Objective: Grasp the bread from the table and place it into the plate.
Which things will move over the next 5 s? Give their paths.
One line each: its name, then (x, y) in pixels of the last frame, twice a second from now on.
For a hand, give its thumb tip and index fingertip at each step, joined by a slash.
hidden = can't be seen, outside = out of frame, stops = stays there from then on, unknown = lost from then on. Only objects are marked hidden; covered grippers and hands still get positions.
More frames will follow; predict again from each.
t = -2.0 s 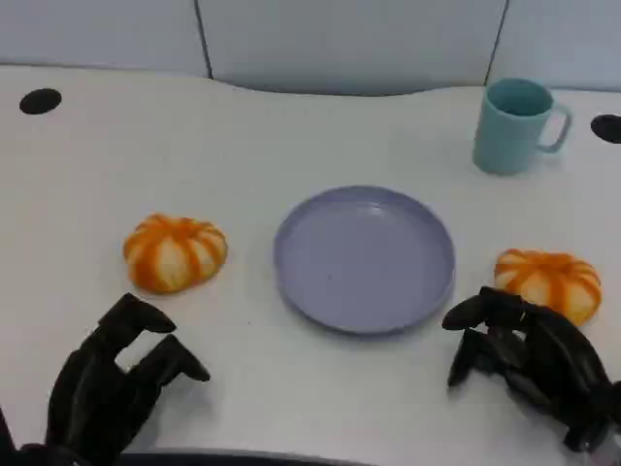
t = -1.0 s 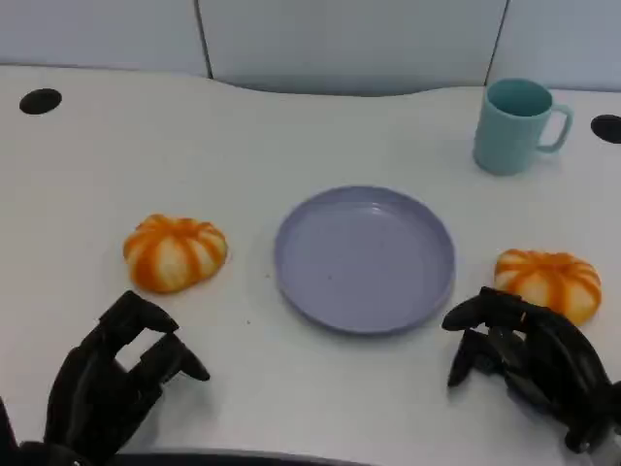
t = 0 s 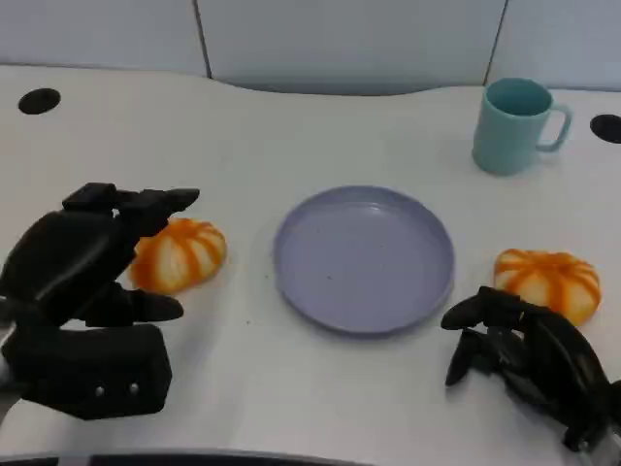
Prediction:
orange striped bread bun: (175, 253) (175, 253) (175, 253) (175, 254) (176, 254) (180, 259) (181, 260) (186, 249) (209, 193) (261, 171) (339, 185)
left robot hand: (181, 311)/(198, 194) (172, 286)/(183, 178) (174, 279)/(175, 187) (181, 288)/(178, 209) (187, 301)/(183, 230) (186, 297)/(187, 239) (185, 293)/(187, 240) (190, 281)/(192, 231) (215, 230)/(215, 182) (261, 212)/(271, 159) (325, 225)/(347, 175)
right robot hand: (448, 383)/(442, 324) (448, 383)/(443, 324) (449, 384)/(445, 325) (451, 387)/(446, 328) (452, 391)/(446, 332) (451, 395)/(446, 336) (452, 395)/(447, 336) (452, 393)/(449, 334) (449, 384)/(449, 325) (447, 386)/(445, 326) (441, 389)/(437, 329)

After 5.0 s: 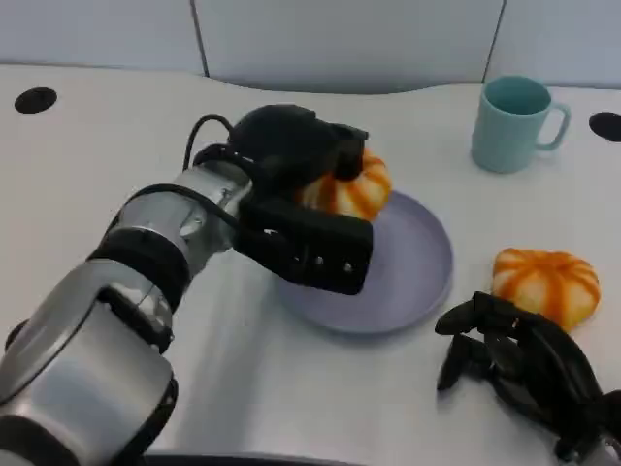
orange striped bread bun: (339, 185) (366, 211) (370, 221) (363, 263) stops
left robot hand: (325, 225)/(347, 175) (351, 248)/(375, 202) (354, 258)/(377, 206) (349, 267)/(372, 212) (344, 255)/(368, 199) (343, 224)/(352, 150) (299, 233)/(309, 155) (256, 261)/(267, 184) (236, 290)/(217, 225) (222, 331)/(201, 274) (211, 363)/(182, 312)

